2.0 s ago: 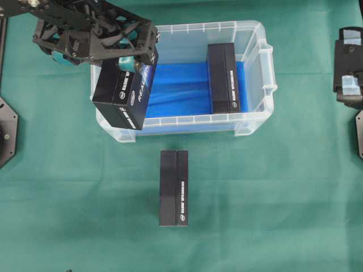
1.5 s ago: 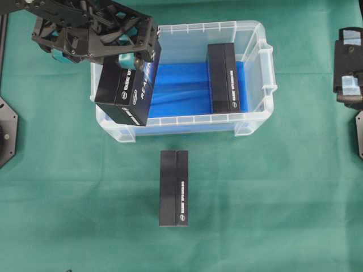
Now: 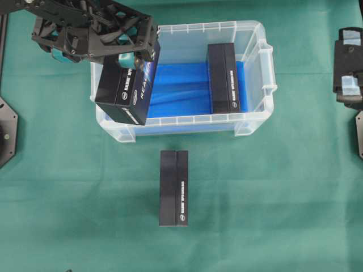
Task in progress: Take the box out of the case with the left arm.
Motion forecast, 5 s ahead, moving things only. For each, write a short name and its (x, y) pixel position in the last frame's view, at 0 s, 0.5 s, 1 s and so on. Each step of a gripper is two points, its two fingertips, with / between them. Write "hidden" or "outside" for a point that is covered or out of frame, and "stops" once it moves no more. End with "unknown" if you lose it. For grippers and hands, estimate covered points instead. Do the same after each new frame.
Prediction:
black RealSense box: (128, 80) (123, 110) (117, 140) (107, 168) (103, 175) (111, 186) (113, 188) (120, 187) stops
robot's left gripper: (107, 55)/(138, 58) (107, 64)/(139, 67) (96, 116)/(129, 121) (81, 167)/(115, 172) (79, 166)/(112, 171) (87, 182)/(117, 185) (96, 184)/(118, 187) (104, 188)/(124, 191) (105, 190)/(125, 192) (99, 190)/(130, 194) (95, 191)/(135, 198)

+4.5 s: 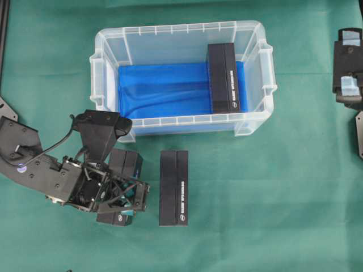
robot's left gripper: (100, 190)/(130, 194) (94, 191)/(135, 198) (86, 188)/(130, 195) (75, 183)/(121, 191) (24, 175)/(67, 183) (8, 165)/(51, 171) (11, 113)/(54, 117) (8, 85)/(51, 88) (8, 85)/(51, 88) (37, 86)/(80, 89) (102, 75)/(147, 79)

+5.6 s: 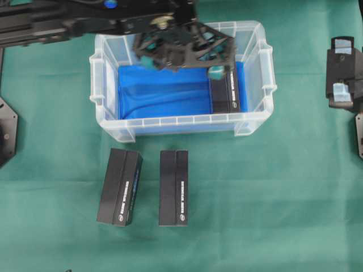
robot's left gripper: (173, 63)/(217, 70) (205, 62)/(246, 70) (203, 65)/(244, 72) (206, 64)/(248, 70) (206, 64)/(247, 70) (207, 64)/(248, 70) (202, 68)/(242, 74) (203, 73)/(242, 78) (205, 78)/(242, 83) (217, 78)/(243, 81) (217, 79)/(243, 81)

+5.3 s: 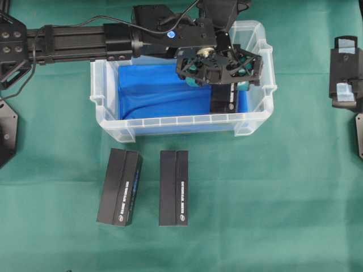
black RealSense box: (224, 79) (220, 75) (219, 71) (219, 70) (219, 70) (219, 70) (218, 70) (219, 77) (220, 128) (211, 206) (210, 216)
robot's left gripper: (215, 80)/(240, 83) (207, 72)/(233, 74) (208, 57)/(238, 59) (207, 53)/(237, 55) (207, 53)/(237, 55) (207, 53)/(237, 55) (206, 53)/(237, 55) (207, 54)/(237, 57) (209, 117)/(241, 123) (194, 206)/(227, 213) (194, 211)/(227, 217)

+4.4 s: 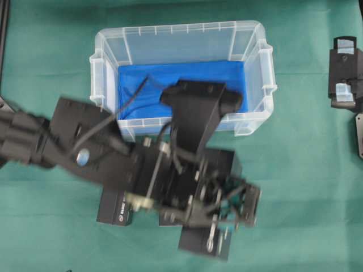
black RealSense box: (212, 203) (210, 217) (212, 206) (212, 198) (214, 197) (218, 195) (221, 196) stops
robot's left gripper: (196, 195)/(229, 202) (193, 212)/(227, 218) (197, 199)/(230, 203) (200, 194)/(229, 195) (197, 191)/(223, 192) (202, 190)/(227, 190) (203, 191)/(241, 194) (202, 192)/(241, 195) (202, 195)/(243, 197) (219, 201)/(264, 204) (212, 201)/(257, 206)

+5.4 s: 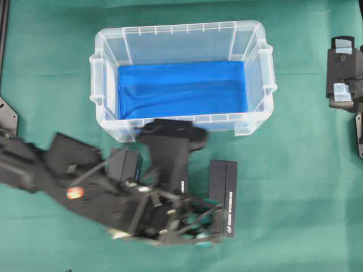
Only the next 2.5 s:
robot's left gripper: (167, 211)/(212, 218) (85, 204)/(128, 210) (33, 200)/(75, 207) (33, 192)/(75, 197) (20, 137)/(61, 134) (24, 95)/(64, 92)

